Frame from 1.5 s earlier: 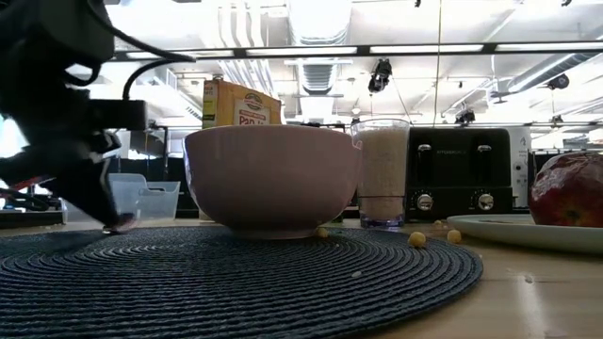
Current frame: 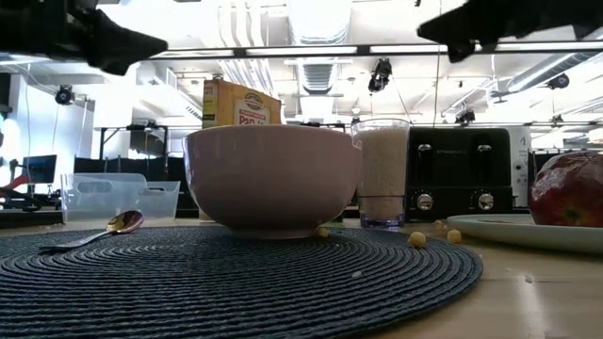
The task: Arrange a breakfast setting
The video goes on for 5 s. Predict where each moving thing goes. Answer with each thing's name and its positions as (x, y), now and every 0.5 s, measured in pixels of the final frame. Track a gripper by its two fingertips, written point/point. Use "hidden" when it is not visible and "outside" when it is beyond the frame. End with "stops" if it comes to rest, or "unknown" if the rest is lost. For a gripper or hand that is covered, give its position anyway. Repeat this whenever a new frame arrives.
robot's left gripper: (170, 49)/(170, 49) (148, 64)/(148, 64) (150, 83)/(150, 83) (150, 86)/(150, 86) (152, 95)/(152, 95) (153, 100)/(153, 100) stops
robot's right gripper: (424, 23)/(423, 25) (450, 47)/(449, 49) (473, 68)/(472, 70) (470, 97)/(469, 98) (468, 116)/(467, 117) stops

